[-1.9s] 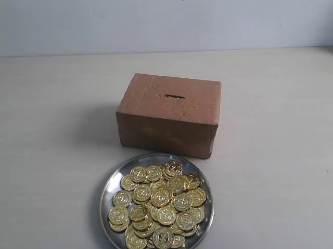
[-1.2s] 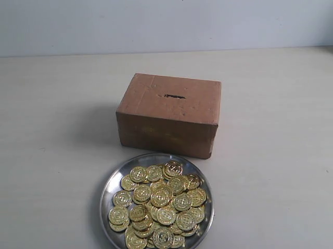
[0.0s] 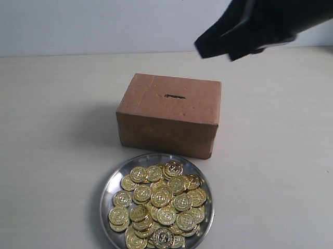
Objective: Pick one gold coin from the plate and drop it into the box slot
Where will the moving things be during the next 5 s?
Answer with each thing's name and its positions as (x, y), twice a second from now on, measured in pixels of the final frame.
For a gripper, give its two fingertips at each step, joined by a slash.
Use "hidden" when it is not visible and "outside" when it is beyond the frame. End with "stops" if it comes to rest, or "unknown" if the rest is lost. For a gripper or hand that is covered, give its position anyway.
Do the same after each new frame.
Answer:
robot's right gripper: (200, 69)/(200, 69) (168, 153)/(171, 147) (141, 189)/(159, 162) (153, 206)/(169, 180) (150, 209)/(166, 183) (151, 211)/(167, 186) (152, 213)/(167, 189) (152, 213)/(166, 189) (149, 217)/(164, 194) (151, 215)/(166, 193) (150, 216)/(166, 192)

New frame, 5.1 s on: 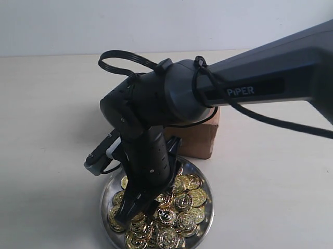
robot's right gripper: (150, 216)/(166, 192) (152, 213)/(169, 189) (151, 214)/(168, 191) (151, 214)/(167, 192) (150, 216)/(167, 194) (151, 215)/(168, 193) (151, 216)/(168, 192) (151, 214)/(168, 191) (149, 215)/(167, 192) (146, 212)/(164, 190) (146, 209)/(163, 186)

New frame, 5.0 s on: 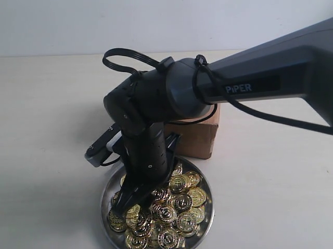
gold coin: (132, 211) (131, 209) (131, 209) (131, 210) (131, 210) (131, 210) (130, 210) (129, 210) (110, 196) (80, 196) (59, 229)
robot's left gripper: outside outside outside outside outside outside outside outside outside (48, 196)/(46, 245) (64, 194)/(61, 236)
robot's right gripper: (146, 209)/(163, 186) (147, 205)/(164, 183) (144, 207)/(162, 185) (145, 207)/(163, 186) (146, 207)/(163, 187) (148, 205)/(161, 190) (150, 207)/(163, 192) (157, 205)/(167, 188) (128, 199)/(139, 177) (85, 210)/(100, 183) (64, 247)/(79, 213)

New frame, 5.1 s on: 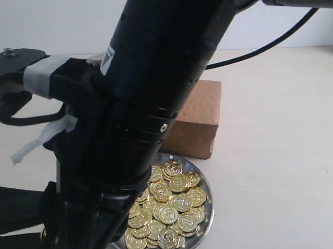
gold coin: (56, 236) (56, 237) hidden hidden (59, 202) (172, 112) (173, 105) (174, 99) (174, 95) hidden hidden
robot's left gripper: (65, 209)/(61, 245) (65, 213)/(61, 247) (65, 227)/(62, 248) (63, 241)/(63, 243) (72, 199)/(72, 201) (194, 113)/(193, 114) (204, 88)/(203, 89) (197, 87)/(197, 88) (195, 97)/(194, 98) (190, 96)/(189, 97) (197, 79)/(189, 102)
robot's right gripper: (65, 247)/(80, 213) (65, 247)/(80, 213) outside/(71, 217) outside/(69, 218) (162, 43)/(181, 14) (285, 176)/(285, 175) outside outside stops

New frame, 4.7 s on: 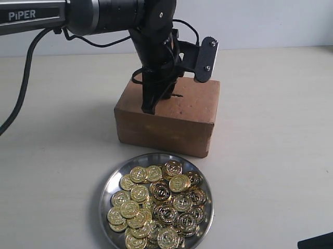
robot's left gripper: (193, 89)/(190, 99) (189, 78)/(188, 81) (171, 8)/(171, 8) (47, 23)/(47, 23) (25, 149)/(25, 149) (29, 157)/(29, 158) (30, 159)/(30, 159) (26, 157)/(26, 157) outside outside outside
robot's right gripper: outside (264, 201)/(264, 200) outside (267, 147)/(267, 147) (254, 187)/(254, 187) (253, 218)/(253, 217) (255, 214)/(256, 214) (258, 211)/(258, 211) outside outside outside

